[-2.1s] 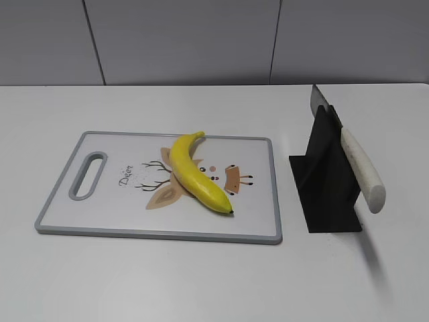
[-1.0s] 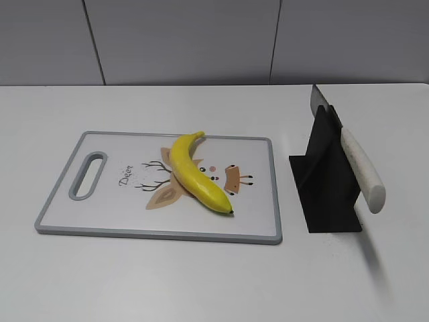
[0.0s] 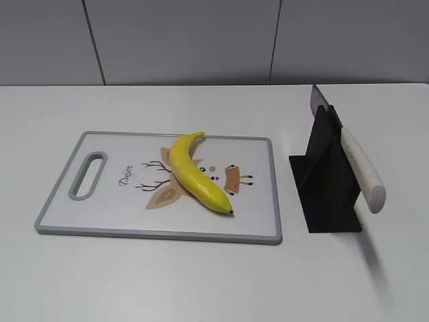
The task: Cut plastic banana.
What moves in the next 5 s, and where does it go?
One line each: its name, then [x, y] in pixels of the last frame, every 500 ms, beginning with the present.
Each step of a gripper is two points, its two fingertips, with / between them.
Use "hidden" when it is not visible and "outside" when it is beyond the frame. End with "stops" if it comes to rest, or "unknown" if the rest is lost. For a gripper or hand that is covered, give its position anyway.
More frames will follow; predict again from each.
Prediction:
white-handled knife: [349, 146] [349, 146] [349, 146] [349, 146] [349, 146] [349, 146] [349, 146] [350, 146] [356, 133] [375, 85] [354, 50]
robot's right gripper: outside outside/[339, 51] outside [362, 145]/[408, 142] [349, 180]/[389, 177] [340, 181]/[374, 179] [338, 184]/[369, 184] [347, 184]/[362, 183] [360, 157]/[375, 157] [392, 106]/[408, 105] [385, 77]/[397, 71]

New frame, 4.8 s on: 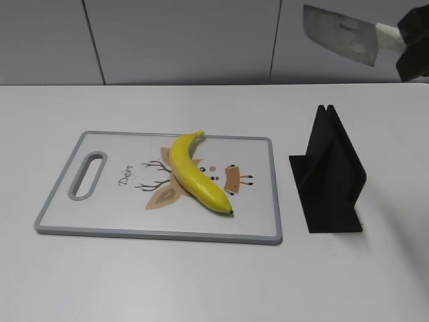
white-handled knife: [379, 43] [301, 65] [258, 113] [227, 101] [218, 100] [208, 99] [204, 117] [208, 159] [208, 159] [210, 150] [215, 125]
robot's left gripper: outside outside outside [69, 69]/[74, 103] [140, 86]/[137, 114] [134, 106]/[133, 112] [136, 124]/[136, 124] [147, 165]/[147, 165] [147, 165]/[147, 165] [147, 159]/[147, 160] [143, 131]/[143, 131]
robot's right gripper: [405, 73]/[420, 70] [351, 89]/[357, 79] [315, 126]/[315, 115] [277, 109]/[277, 100] [262, 106]/[261, 98] [259, 106]/[259, 98] [256, 123]/[255, 116] [261, 176]/[261, 170] [261, 176]/[260, 169] [262, 167]/[262, 160] [269, 137]/[268, 130]

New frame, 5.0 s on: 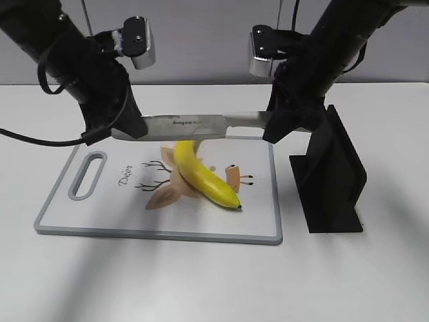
white-handled knife: [213, 126] [230, 110] [247, 94] [282, 55] [344, 26] [376, 82] [381, 109] [378, 120] [373, 140] [369, 165] [365, 156]
robot's left gripper: [143, 133]/[143, 133] [143, 112]/[143, 127] [130, 51]/[142, 84] [53, 10]/[86, 36] outside outside outside outside stops
robot's right gripper: [268, 140]/[267, 132] [273, 132]/[272, 124] [285, 122]/[285, 114] [315, 87]/[322, 82] [359, 47]/[373, 47] [391, 117]/[407, 119] [386, 153]/[401, 155] [379, 154]/[394, 156] [372, 168]/[387, 170] [374, 199]/[389, 200] [365, 189]/[379, 191]

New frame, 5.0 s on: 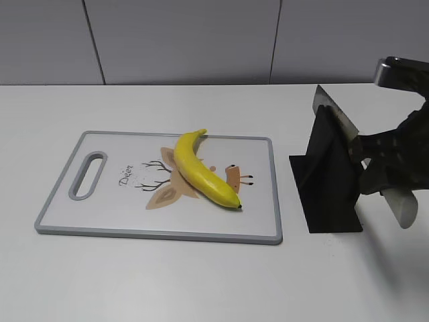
white-handled knife: [365, 156] [357, 164] stops
robot's right gripper: [365, 189]/[379, 191] [356, 186]/[386, 189] [354, 190]/[401, 193] [426, 214]/outside outside outside outside stops

